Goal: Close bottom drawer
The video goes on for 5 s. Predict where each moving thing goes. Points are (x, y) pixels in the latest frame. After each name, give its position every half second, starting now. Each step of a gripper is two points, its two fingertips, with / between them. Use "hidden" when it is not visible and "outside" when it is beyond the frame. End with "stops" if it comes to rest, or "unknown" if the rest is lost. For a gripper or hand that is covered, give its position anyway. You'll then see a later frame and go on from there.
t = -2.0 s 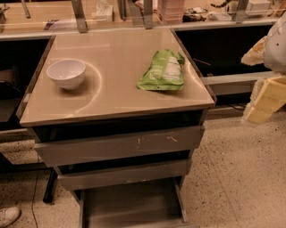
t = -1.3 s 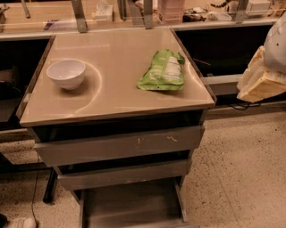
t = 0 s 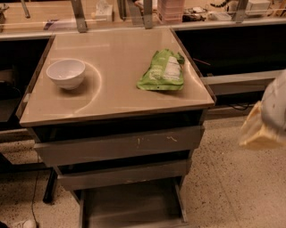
robot gripper with yellow fingers: (241, 135)/(240, 145) (236, 177)/(235, 187) (230, 190)/(229, 200) (215, 209)/(214, 217) outside outside outside outside outside outside outside

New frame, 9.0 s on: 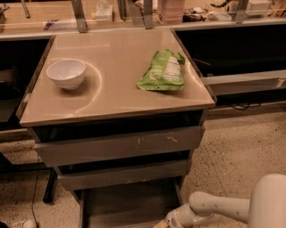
robot gripper with yellow fingers: (154, 226)/(154, 226) (154, 226)/(154, 226) (154, 226)/(154, 226) (154, 223)/(152, 226) (155, 218)/(153, 226) (155, 218)/(152, 226) (153, 221)/(151, 226) (152, 223)/(151, 226) (151, 219)/(151, 222) stops

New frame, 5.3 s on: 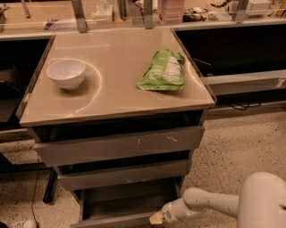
gray bottom drawer: (130, 202) (130, 201) (128, 198) stops
robot gripper with yellow fingers: (150, 218)/(150, 222) (152, 216)/(148, 223) (157, 208)/(143, 226) (158, 207)/(143, 226) (155, 212)/(146, 224) (149, 217)/(149, 221) (147, 215)/(147, 219) (143, 211)/(144, 215) (142, 210)/(143, 213) (144, 207)/(145, 211) (146, 206)/(147, 210)

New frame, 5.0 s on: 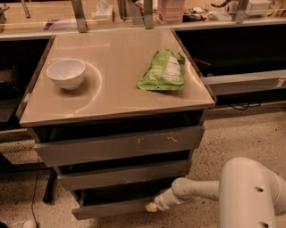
gray bottom drawer: (128, 196) (128, 196) (128, 196) (127, 195) (126, 193) stops
robot gripper with yellow fingers: (146, 206)/(147, 210) (146, 207)/(147, 210) (146, 207)/(147, 210) (147, 205)/(146, 212) (151, 199)/(142, 216) (153, 197)/(140, 218) (149, 203)/(143, 214) (144, 205)/(145, 209) (140, 201)/(141, 204) (139, 199)/(140, 202) (139, 199)/(140, 202)

